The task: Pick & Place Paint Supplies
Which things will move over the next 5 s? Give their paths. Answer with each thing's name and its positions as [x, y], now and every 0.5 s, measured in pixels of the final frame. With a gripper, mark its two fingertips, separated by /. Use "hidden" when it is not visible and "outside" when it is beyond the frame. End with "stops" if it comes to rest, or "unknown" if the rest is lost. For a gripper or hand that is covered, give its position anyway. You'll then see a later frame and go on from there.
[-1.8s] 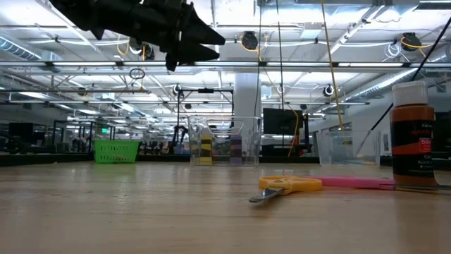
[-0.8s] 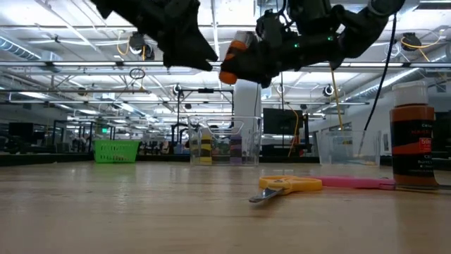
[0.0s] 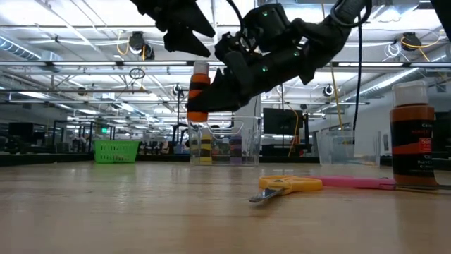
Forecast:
orange paint bottle: [199, 92] [199, 94] [200, 96] [200, 96] [205, 81] [218, 44] [231, 27] [235, 27] [229, 38] [210, 85] [203, 126]
robot's left gripper: [211, 54]/[215, 34] [207, 74]/[210, 59] [205, 80]/[209, 72] [206, 78]/[207, 73] [207, 72]/[208, 69] [217, 19]/[218, 15] [221, 12]/[223, 7] [225, 13]/[226, 8] [219, 18]/[221, 15] [204, 61]/[207, 60] [204, 111]/[206, 112]
robot's right gripper: [190, 110]/[191, 112] [189, 112]/[191, 114] [191, 115]/[193, 117] [191, 114]/[193, 117] [196, 112]/[198, 115] [224, 79]/[225, 84] [232, 50]/[232, 56] [235, 31]/[234, 49] [257, 33]/[254, 57] stops

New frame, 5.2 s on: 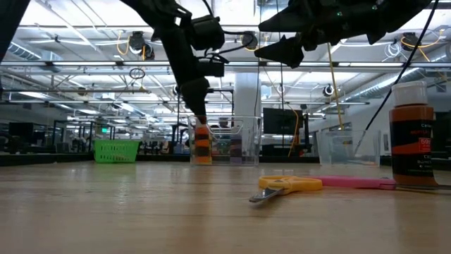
brown paint bottle: [413, 136] [413, 136] [413, 136] [413, 136] [412, 136] [409, 137] [407, 137] [364, 78] [276, 75] [262, 87] [256, 73]
robot's left gripper: [205, 120]/[206, 121] [204, 122]/[207, 125] [201, 91]/[204, 88] [193, 61]/[199, 51] [197, 62]/[202, 51] [198, 68]/[204, 58] [198, 68]/[204, 57] [211, 30]/[216, 13] [254, 37]/[255, 22] [265, 62]/[266, 51] [268, 59]/[269, 54]
robot's right gripper: [259, 31]/[256, 55] [259, 32]/[256, 56] [302, 51]/[295, 73] [426, 106]/[395, 128] [446, 157]/[392, 170] [443, 175]/[383, 188] [436, 188]/[388, 190] [361, 102]/[349, 108] [271, 100]/[270, 103] [262, 114]/[262, 115] [258, 108]/[258, 110]

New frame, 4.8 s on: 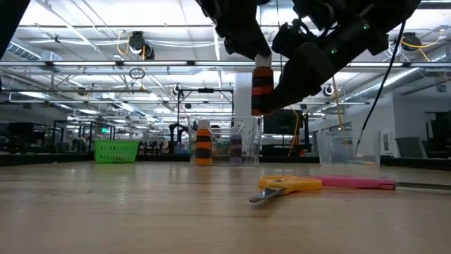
brown paint bottle: [263, 85] [245, 54] [244, 66] [239, 120] [240, 128] [241, 137] [241, 143] stops
pink scissors: [373, 183] [373, 183] [373, 183] [373, 183] [373, 183] [373, 183] [373, 183] [374, 183] [375, 181] [365, 178] [365, 178]
yellow scissors: [284, 187] [284, 187] [284, 187] [284, 187] [284, 187] [284, 187] [284, 187] [276, 188] [245, 194] stops
robot's left gripper: [266, 60]/[267, 52] [252, 36]/[252, 31] [244, 43]/[245, 39] [239, 99]/[242, 96] [244, 122]/[247, 120] [241, 125]/[247, 122] [245, 89]/[251, 82] [246, 61]/[251, 52] stops
robot's right gripper: [261, 112]/[261, 113] [259, 109]/[260, 113] [270, 121]/[270, 124] [267, 117]/[267, 121] [267, 117]/[268, 121] [270, 115]/[268, 122] [289, 117]/[287, 123] [332, 163]/[317, 165] [350, 177]/[338, 168] [345, 143]/[329, 143] [402, 179]/[358, 170]

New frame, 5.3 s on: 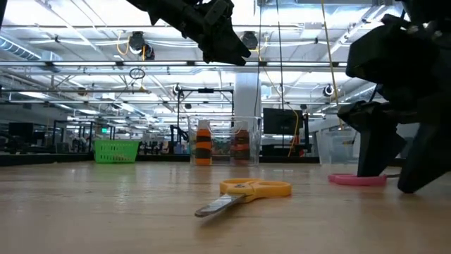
pink scissors: [365, 179] [352, 132] [324, 49] hidden hidden [276, 2] [252, 1] [211, 14] [166, 50] [146, 90] [127, 131]
robot's left gripper: [245, 63]/[250, 54] [245, 63]/[250, 54] [247, 61]/[251, 51] outside outside outside outside outside [162, 47]/[163, 46] [132, 98]/[134, 98] [117, 117]/[120, 116]
robot's right gripper: [415, 224]/[374, 209] [379, 201]/[377, 201] [313, 15]/[313, 15] outside outside outside outside outside outside outside outside

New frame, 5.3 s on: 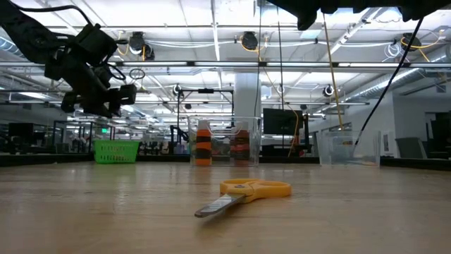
yellow scissors: [245, 194] [245, 194] [245, 194] [242, 193] [231, 189] [219, 184] [240, 181] [261, 179] [262, 179] [261, 179] [274, 179]
robot's left gripper: [115, 117]/[122, 116] [139, 106]/[152, 99] [167, 82]/[170, 67] [169, 77]/[171, 60] stops
robot's right gripper: outside outside/[264, 1] [255, 59]/[246, 69] [258, 143]/[237, 147] [261, 197]/[247, 195] [289, 223]/[280, 219] [285, 212]/[284, 212] [262, 168]/[259, 167] [251, 171]/[244, 165] [280, 199]/[277, 197] [278, 182]/[278, 182]

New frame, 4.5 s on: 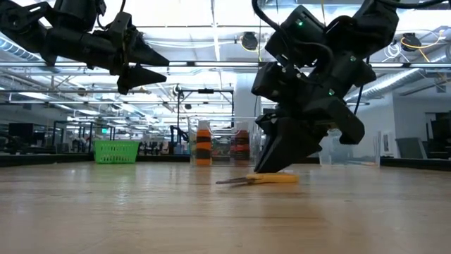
yellow scissors: [261, 179] [274, 179] [247, 94] [234, 64] [233, 55] [231, 53] [208, 57] [138, 91] [108, 128] [105, 144] [112, 153]
robot's left gripper: [168, 78]/[171, 62] [168, 78]/[171, 63] [178, 63]/[177, 41] [212, 48]/[212, 25] [216, 57]/[219, 38] [217, 52]/[218, 47] [205, 49]/[205, 49] [124, 83]/[125, 83] [107, 124]/[107, 124] [99, 122]/[111, 130] [128, 94]/[138, 89]
robot's right gripper: [280, 199]/[277, 197] [278, 182]/[278, 182] [255, 88]/[255, 88] [254, 56]/[254, 56] [254, 52]/[254, 52] [254, 50]/[254, 50] [248, 47]/[253, 45] [242, 40]/[251, 40] [240, 40]/[248, 43] [240, 42]/[248, 43] [243, 47]/[250, 47]

